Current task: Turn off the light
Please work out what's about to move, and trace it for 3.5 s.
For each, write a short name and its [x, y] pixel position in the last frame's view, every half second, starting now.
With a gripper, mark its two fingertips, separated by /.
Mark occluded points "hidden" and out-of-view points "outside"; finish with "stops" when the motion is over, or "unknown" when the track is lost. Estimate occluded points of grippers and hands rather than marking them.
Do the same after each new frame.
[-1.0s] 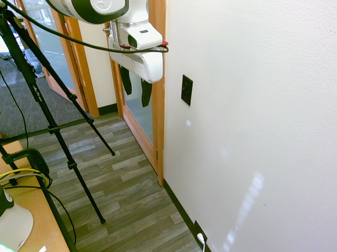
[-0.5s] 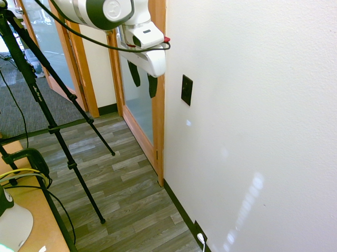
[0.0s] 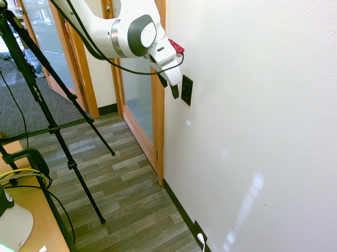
gripper: [176, 96]/[166, 86] [186, 91]/[177, 83] [188, 91]/[180, 83] [187, 91]/[182, 86] [186, 89]/[183, 86] [185, 94]/[184, 94] stops

